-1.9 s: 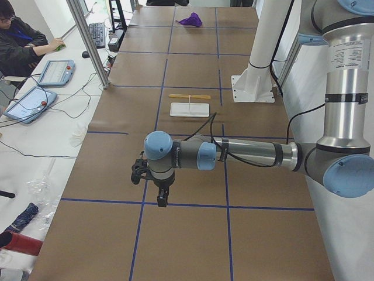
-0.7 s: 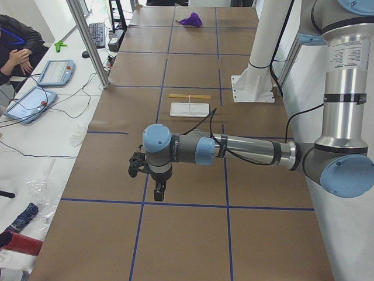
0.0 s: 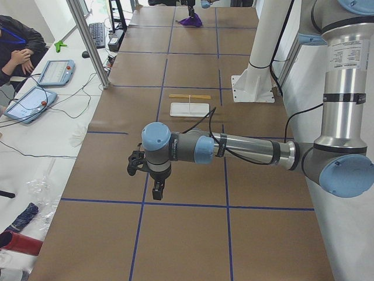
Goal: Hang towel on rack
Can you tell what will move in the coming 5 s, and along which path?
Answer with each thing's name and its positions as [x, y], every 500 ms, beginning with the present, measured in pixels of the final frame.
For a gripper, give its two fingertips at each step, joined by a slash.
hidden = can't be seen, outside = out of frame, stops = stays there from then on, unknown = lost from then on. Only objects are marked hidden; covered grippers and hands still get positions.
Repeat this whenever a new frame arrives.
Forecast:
purple towel: [191, 20] [191, 20] [186, 18] [172, 11] [155, 8] [155, 26] [159, 45] [163, 52] [167, 55] [172, 57] [174, 57]
robot's left gripper: [160, 197]/[165, 176] [159, 196]/[164, 175] [158, 195]/[163, 174] [152, 189]/[158, 170] [132, 169]/[141, 151] [124, 142]/[134, 125] [137, 113]/[143, 97] [150, 86]/[151, 69] [159, 64]/[157, 47] [161, 57]/[159, 41] [161, 56]/[159, 42]
robot's right gripper: [191, 20]/[189, 16] [194, 22]/[192, 18] [191, 20]/[191, 20] [177, 8]/[176, 7] [155, 3]/[155, 2] [149, 25]/[149, 24] [157, 41]/[156, 40] [167, 48]/[167, 48] [171, 51]/[171, 50] stops

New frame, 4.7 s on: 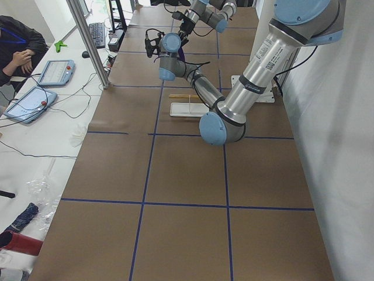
purple towel: [174, 57] [174, 57] [174, 57] [174, 57] [174, 57] [174, 57] [174, 57] [171, 65] [168, 73] [168, 76] [172, 72]
robot's left gripper: [161, 57]/[159, 41] [162, 56]/[160, 42] [163, 55]/[161, 44] [163, 56]/[161, 44] [163, 56]/[161, 45] [163, 55]/[162, 45] [163, 51]/[163, 48] [163, 50]/[163, 50] [163, 50]/[163, 50] [165, 49]/[165, 49] [166, 46]/[166, 45]
robot's right gripper: [173, 52]/[173, 51] [174, 51]/[173, 51] [174, 51]/[173, 51] [174, 51]/[173, 50] [174, 51]/[174, 50] [174, 51]/[173, 50] [174, 50]/[174, 50] [175, 49]/[174, 49] [181, 47]/[174, 44] [182, 41]/[175, 37] [174, 26]/[169, 21]

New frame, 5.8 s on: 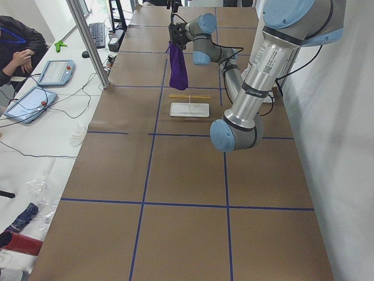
purple towel: [178, 67] [182, 74] [187, 81] [190, 92] [189, 98] [187, 103] [185, 106] stops
robot's left gripper: [179, 44]/[179, 44] [181, 54]/[181, 54] [183, 68]/[183, 68] [181, 84]/[181, 84] [176, 102]/[176, 102] [175, 113]/[174, 112] [177, 114]/[173, 106] [172, 113]/[170, 104] [159, 118]/[162, 110] [146, 134]/[155, 123] [142, 170]/[152, 154]
robot's right gripper: [172, 14]/[169, 7] [175, 11]/[172, 4] [175, 10]/[172, 3] [175, 10]/[172, 3] [174, 9]/[171, 2] [175, 9]/[172, 2] [176, 10]/[174, 3] [181, 7]/[179, 0] [184, 3]/outside [185, 2]/outside [184, 2]/outside

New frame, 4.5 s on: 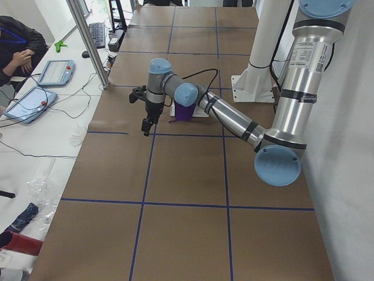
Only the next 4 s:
robot's left gripper: [146, 135]/[155, 124] [142, 172]/[152, 156] [153, 201]/[160, 181] [160, 205]/[165, 184] [158, 204]/[164, 183] stops

